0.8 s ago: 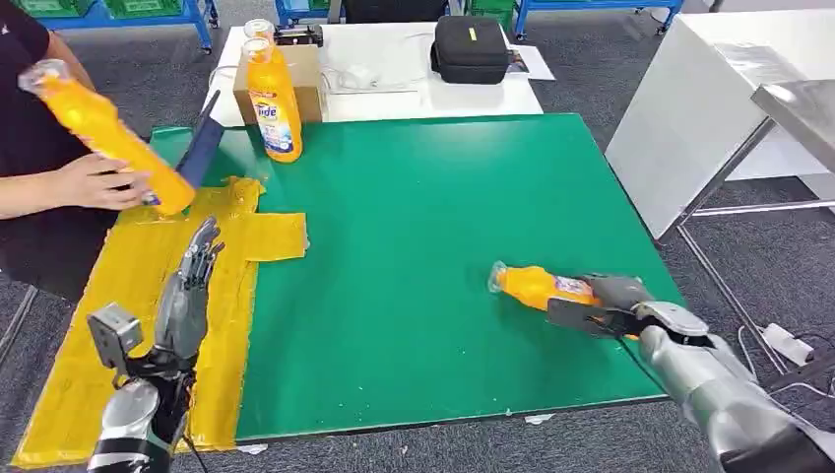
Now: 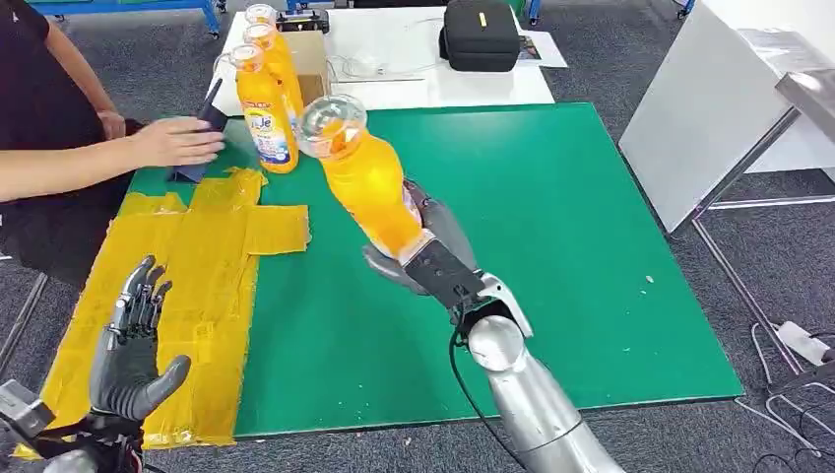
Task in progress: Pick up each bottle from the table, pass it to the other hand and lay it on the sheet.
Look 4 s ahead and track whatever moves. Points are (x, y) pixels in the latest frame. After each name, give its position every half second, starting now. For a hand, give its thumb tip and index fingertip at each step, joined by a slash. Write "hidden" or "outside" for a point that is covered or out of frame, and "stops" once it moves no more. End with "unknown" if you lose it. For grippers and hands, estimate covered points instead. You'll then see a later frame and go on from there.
orange detergent bottle: (369, 184) (299, 284) (255, 342) (260, 354) (268, 358) (277, 354) (198, 301) (206, 329) (234, 310)
left robot hand: (184, 361)/(150, 257) (273, 353)/(219, 266) (290, 375)/(261, 247) (294, 388)/(276, 275) (310, 392)/(293, 316) (320, 382)/(301, 314) (256, 319)/(257, 257) (254, 342)/(262, 293) (287, 331)/(269, 262)
right robot hand: (367, 251)/(403, 183) (316, 343)/(326, 262) (289, 391)/(282, 317) (296, 399)/(282, 324) (305, 395)/(294, 315) (331, 370)/(313, 278) (322, 351)/(325, 251) (368, 321)/(343, 226) (379, 321)/(359, 227)
human hand on the left: (207, 123)/(224, 136) (122, 220)/(119, 240) (105, 240)/(97, 262) (106, 237)/(99, 258) stops

